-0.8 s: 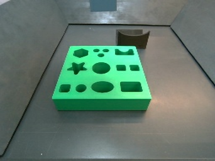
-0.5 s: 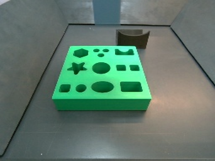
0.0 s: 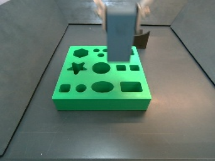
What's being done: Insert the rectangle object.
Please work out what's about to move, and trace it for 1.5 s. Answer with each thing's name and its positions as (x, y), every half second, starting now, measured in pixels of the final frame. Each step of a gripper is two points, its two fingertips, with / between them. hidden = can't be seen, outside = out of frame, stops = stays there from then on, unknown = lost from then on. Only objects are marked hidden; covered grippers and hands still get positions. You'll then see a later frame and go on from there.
blue rectangular block: (120, 35) (137, 60) (136, 64) (135, 67)
robot gripper: (104, 31)/(137, 33) (123, 60)/(153, 61) (122, 64)/(152, 64) (121, 67)/(150, 68)

